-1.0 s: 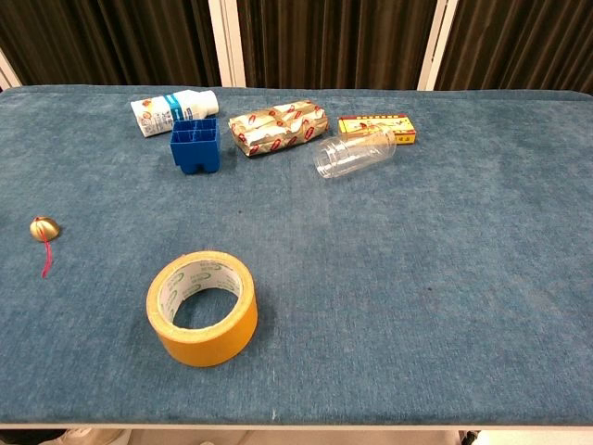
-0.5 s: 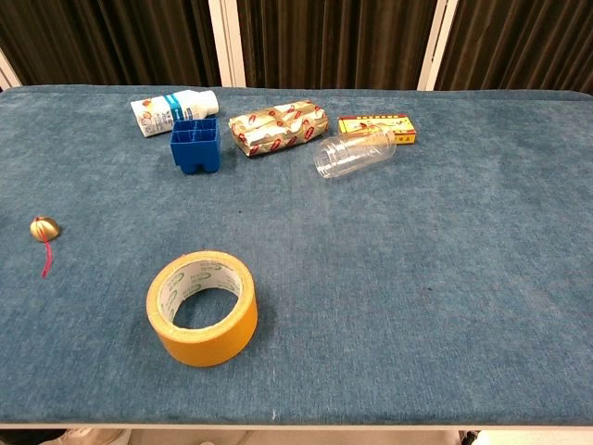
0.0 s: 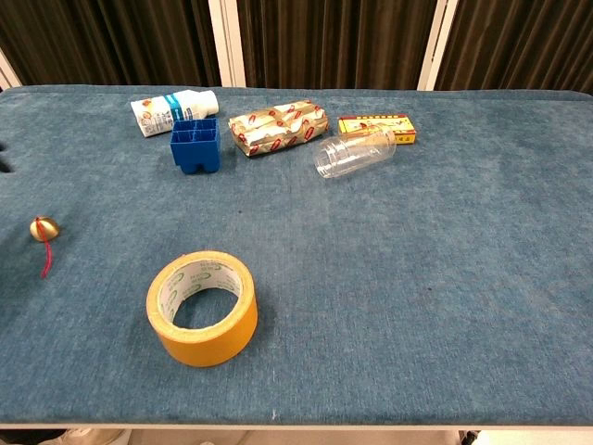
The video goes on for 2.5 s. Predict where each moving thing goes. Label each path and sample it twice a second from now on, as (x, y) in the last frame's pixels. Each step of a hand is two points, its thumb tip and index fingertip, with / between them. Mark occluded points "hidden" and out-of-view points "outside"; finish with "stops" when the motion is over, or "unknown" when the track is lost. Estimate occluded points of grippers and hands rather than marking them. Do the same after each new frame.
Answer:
black five-fingered robot hand: (0, 221)/(12, 171) (18, 221)/(57, 172) (6, 230)/(39, 195) (18, 248)/(47, 215) (29, 249)/(52, 221) (38, 235)/(55, 215)

